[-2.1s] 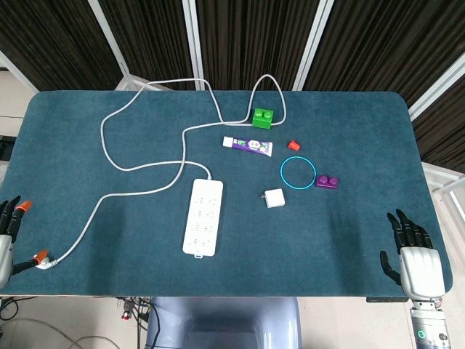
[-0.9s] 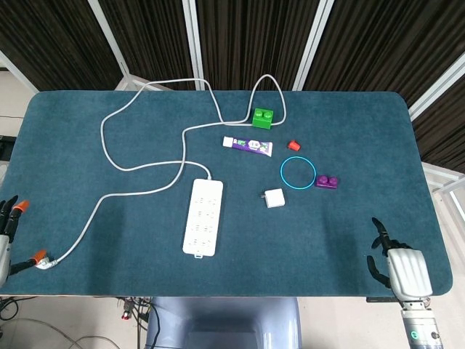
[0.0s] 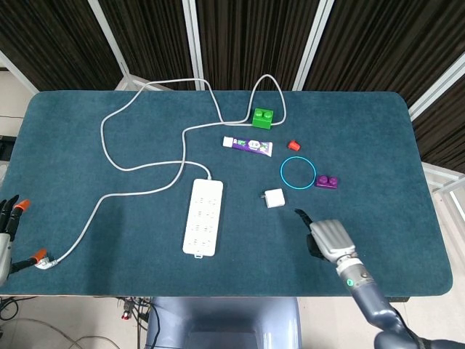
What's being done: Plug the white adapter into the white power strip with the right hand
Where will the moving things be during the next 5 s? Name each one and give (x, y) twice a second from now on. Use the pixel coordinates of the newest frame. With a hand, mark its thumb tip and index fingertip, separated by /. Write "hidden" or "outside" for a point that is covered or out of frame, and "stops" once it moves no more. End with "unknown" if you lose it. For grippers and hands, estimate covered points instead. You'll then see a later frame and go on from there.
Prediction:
white adapter: (274, 198) (274, 198) (274, 198) (274, 198) (275, 199) (275, 200) (277, 203) (279, 208) stops
right robot hand: (310, 237)/(296, 211) (283, 227)/(272, 203) (279, 218)/(268, 194) (281, 217)/(271, 193) (284, 221)/(274, 198) (286, 225)/(275, 202) (290, 230)/(279, 208) (296, 234)/(284, 213) (301, 229)/(290, 208) (306, 220)/(297, 198) (303, 217)/(295, 197)

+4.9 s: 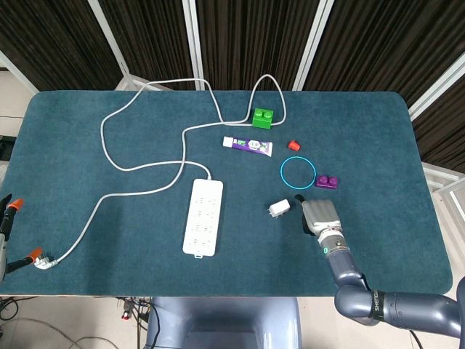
white adapter: (279, 208) (279, 208) (274, 211) (265, 215) stops
right robot hand: (304, 217)/(296, 196) (297, 220)/(288, 199) (292, 223)/(283, 202) (283, 226)/(272, 206) (277, 216)/(266, 186) (272, 213)/(258, 178) (275, 216)/(256, 184) (281, 222)/(261, 189) (278, 221)/(261, 195) (275, 221)/(261, 198) (272, 220)/(261, 203)

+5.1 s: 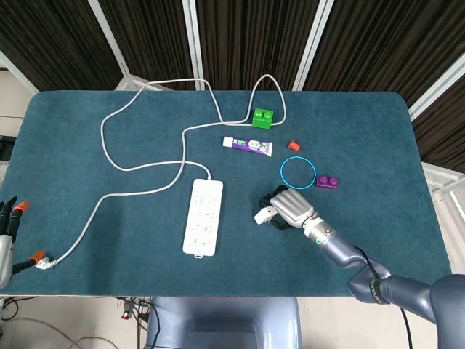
white adapter: (266, 214) (266, 215) (267, 217) (275, 212) (270, 204) (256, 195) (244, 194) (232, 194) (225, 195) (220, 196) (219, 196)
right robot hand: (271, 220)/(261, 204) (270, 221)/(262, 206) (270, 222)/(263, 208) (278, 217)/(271, 202) (273, 210)/(269, 196) (259, 203)/(259, 188) (247, 202)/(248, 187) (234, 202)/(236, 188) (226, 203)/(228, 189) (220, 204)/(223, 190) (220, 204)/(222, 190)

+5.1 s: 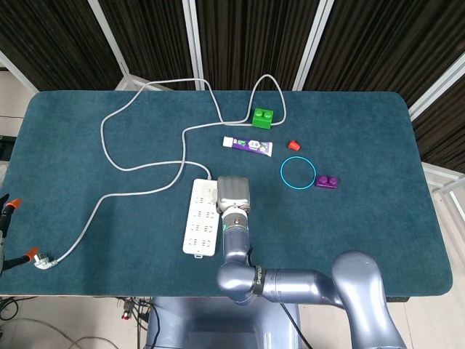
right robot hand: (220, 204)/(222, 190) (219, 205)/(221, 192) (218, 206)/(220, 192) (216, 205)/(217, 192) (215, 205)/(215, 191) (216, 206)/(216, 192) (216, 206)/(215, 192) (215, 206)/(215, 192) (213, 208)/(212, 193) (209, 209)/(207, 195) (205, 211)/(201, 196)

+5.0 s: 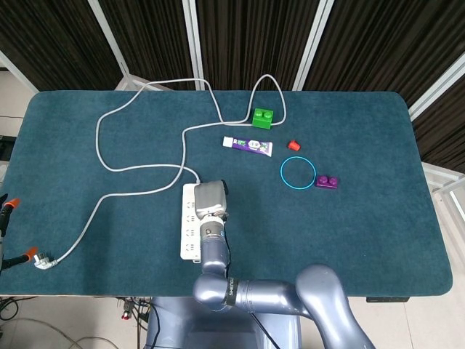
right robot hand: (205, 211)/(201, 196) (203, 212)/(199, 196) (203, 212)/(198, 196) (202, 213)/(195, 191) (202, 212)/(194, 181) (218, 224)/(206, 185) (230, 239)/(215, 195) (223, 243)/(208, 201) (220, 244)/(204, 204) (217, 244)/(201, 204) (214, 245)/(198, 205)

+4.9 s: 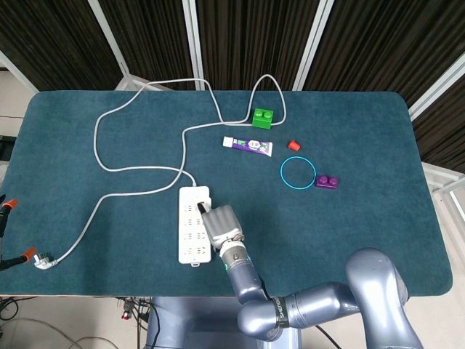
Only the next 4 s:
right robot hand: (215, 245)/(199, 204) (212, 245)/(196, 205) (211, 245)/(195, 204) (213, 245)/(196, 204) (215, 246)/(199, 205) (215, 246)/(199, 205) (212, 228)/(203, 183) (261, 218)/(259, 166) (338, 249)/(338, 202)

